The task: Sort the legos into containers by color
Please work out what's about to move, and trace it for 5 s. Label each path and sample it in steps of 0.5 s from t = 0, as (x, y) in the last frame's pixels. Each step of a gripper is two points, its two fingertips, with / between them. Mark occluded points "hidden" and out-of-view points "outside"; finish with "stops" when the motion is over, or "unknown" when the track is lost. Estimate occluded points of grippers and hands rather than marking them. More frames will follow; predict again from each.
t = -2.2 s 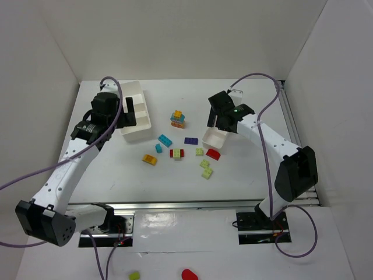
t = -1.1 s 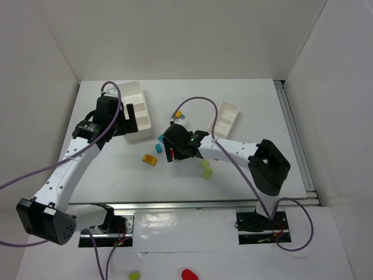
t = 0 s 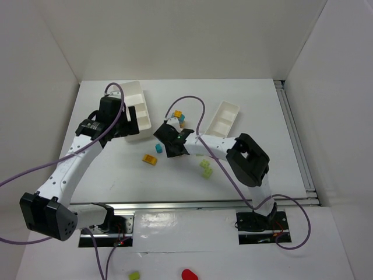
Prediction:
flat red brick: hidden (180, 142) (179, 145) (178, 148) (178, 151) (177, 152) (177, 152) (176, 149) (173, 143) (170, 137) (168, 134)
robot's left gripper: (117, 131)/(136, 128) (154, 145)/(166, 142) (166, 150)/(173, 145) (171, 151)/(176, 147) (172, 151)/(176, 148) (171, 153)/(176, 150) (173, 152)/(174, 151) (172, 148)/(174, 147) (169, 146)/(171, 145) (164, 141)/(167, 140) (161, 140)/(164, 140)
robot's right gripper: (172, 153)/(179, 151) (180, 143)/(187, 141) (180, 146)/(187, 144) (178, 148)/(185, 146) (177, 149)/(184, 147) (177, 151)/(184, 148) (177, 152)/(183, 150) (178, 143)/(184, 140) (207, 115)/(215, 116) (225, 110)/(231, 112) (221, 104)/(236, 108)

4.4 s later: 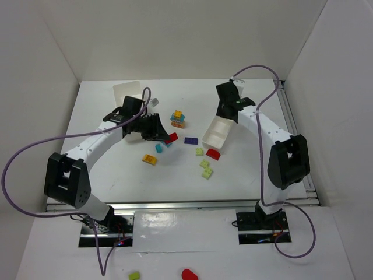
flat red brick: (171, 138) (168, 135) (164, 131) (152, 119) (190, 128) (217, 134) (215, 140) stops
curved red brick: (213, 154) (213, 154) (213, 154) (213, 154) (213, 154) (213, 154) (213, 154) (213, 154) (211, 155) (209, 157) (206, 158)
lime green brick: (205, 164) (205, 164) (205, 164) (205, 164) (205, 164) (205, 164) (205, 164) (205, 164) (203, 164) (200, 164) (197, 164)
robot's left gripper: (166, 140)/(168, 139) (162, 140)/(165, 140) (162, 133)/(165, 133) (138, 118)/(141, 117) (188, 131)/(191, 131) (212, 132)/(218, 132) (203, 126)/(215, 127) (170, 103)/(182, 102) (172, 108)/(182, 106) stops
robot's right gripper: (223, 113)/(229, 114) (222, 104)/(235, 107) (219, 114)/(233, 117) (215, 130)/(233, 133) (226, 128)/(244, 135) (243, 127)/(261, 139) (228, 144)/(246, 151) (209, 159)/(226, 159) (202, 154)/(219, 151) (200, 157)/(216, 155) (199, 160)/(214, 159)

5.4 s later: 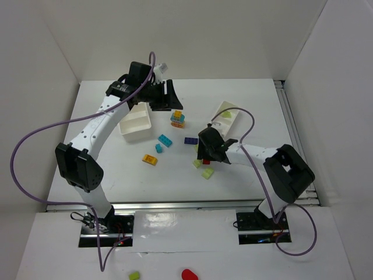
curved red brick: (206, 159) (207, 154) (210, 138) (209, 134) (209, 134) (209, 134) hidden (209, 134) stops
lime green brick: (207, 173) (207, 173) (207, 173) (207, 173) (207, 173) (207, 173) (208, 162) (224, 122) (229, 114) hidden hidden
robot's left gripper: (171, 109)/(182, 108) (168, 112)/(179, 110) (159, 123)/(170, 121) (154, 121)/(169, 118) (150, 118)/(164, 116) (149, 118)/(163, 116) (149, 118)/(163, 115) (147, 117)/(161, 115) (144, 118)/(158, 115) stops
robot's right gripper: (200, 155)/(210, 156) (204, 152)/(211, 153) (211, 133)/(218, 134) (207, 129)/(223, 131) (202, 159)/(220, 164) (204, 167)/(214, 171) (207, 161)/(213, 163) (224, 114)/(230, 116) (225, 102)/(239, 107) (213, 119)/(224, 122) (206, 125)/(217, 128)

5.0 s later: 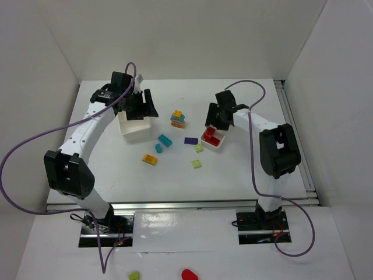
lime green brick: (196, 164) (196, 164) (196, 164) (196, 164) (196, 164) hidden hidden hidden hidden (228, 110) (230, 109)
robot's right gripper: (206, 125)/(217, 128) (205, 127)/(216, 130) (205, 127)/(215, 129) (200, 129)/(214, 129) (188, 164)/(204, 159) (194, 164)/(200, 162) (215, 119)/(222, 119) (222, 109)/(236, 112) (195, 139)/(209, 137) (191, 159)/(205, 155) (190, 150)/(202, 147)

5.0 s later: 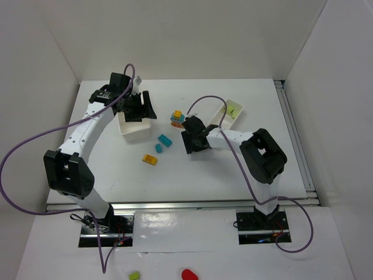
robot's left gripper: (142, 120)/(155, 117) (142, 120)/(155, 117) (142, 120)/(155, 117) (142, 120)/(155, 117) (141, 120)/(154, 117) (137, 119)/(151, 116) (131, 118)/(145, 115) stops
robot's right gripper: (191, 150)/(202, 147) (190, 147)/(200, 145) (191, 139)/(200, 136) (229, 102)/(238, 104) (229, 99)/(243, 102) (195, 119)/(209, 118) (179, 148)/(195, 144) (180, 138)/(196, 133) (178, 140)/(193, 135) (179, 154)/(191, 149) (186, 146)/(192, 144)

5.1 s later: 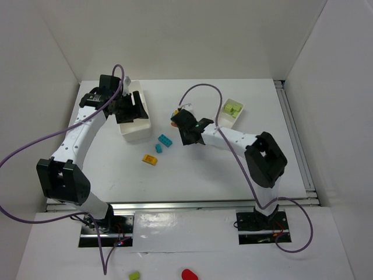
yellow brick: (150, 159) (150, 159) (150, 159) (150, 159) (150, 159) (149, 155) (143, 140) (134, 121) (132, 128) stops
robot's left gripper: (133, 121)/(147, 117) (134, 121)/(147, 117) (136, 128)/(151, 125) (140, 166)/(155, 160) (142, 169)/(155, 159) (145, 165)/(154, 157) (141, 134)/(147, 130) (129, 123)/(136, 119) (129, 120)/(145, 113) (127, 113)/(144, 108) (126, 116)/(143, 112)
robot's right gripper: (188, 139)/(194, 138) (222, 120)/(228, 120) (218, 120)/(231, 120) (207, 116)/(223, 116) (208, 118)/(223, 118) (207, 119)/(223, 119) (208, 120)/(223, 120) (209, 120)/(224, 120) (195, 122)/(211, 118) (173, 120)/(186, 111) (175, 113)/(183, 107)

